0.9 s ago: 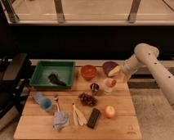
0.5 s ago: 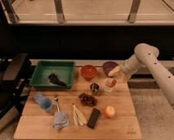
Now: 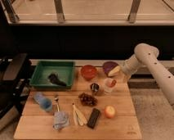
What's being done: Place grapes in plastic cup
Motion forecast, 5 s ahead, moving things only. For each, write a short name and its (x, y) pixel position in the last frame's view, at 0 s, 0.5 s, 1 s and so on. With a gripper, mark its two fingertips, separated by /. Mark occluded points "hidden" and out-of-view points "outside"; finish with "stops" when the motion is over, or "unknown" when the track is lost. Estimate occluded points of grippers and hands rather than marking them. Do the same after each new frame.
robot's right gripper: (124, 82)/(110, 76) (124, 82)/(110, 76) (124, 82)/(110, 76) (124, 81)/(111, 76) (117, 79)/(103, 77) (104, 84)/(90, 85) (101, 86)/(87, 89) (99, 90)/(85, 93) (99, 96)/(85, 97) (98, 100)/(85, 100) (93, 100)/(85, 100)

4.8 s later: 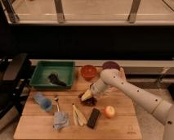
bunch of dark red grapes: (88, 99) (85, 99) (82, 97) (79, 94) (76, 87) (64, 83) (61, 83) (57, 87) (48, 96) (44, 100) (43, 102)
robot's right gripper: (95, 100)/(84, 100) (91, 100)/(88, 100) (84, 100)/(83, 100) (82, 93)/(81, 93) (80, 85)/(79, 85) (68, 81)/(68, 81) (66, 81)/(65, 82) (62, 84)/(62, 85) (51, 94)/(50, 94) (47, 99)/(43, 101) (52, 96)/(42, 102)

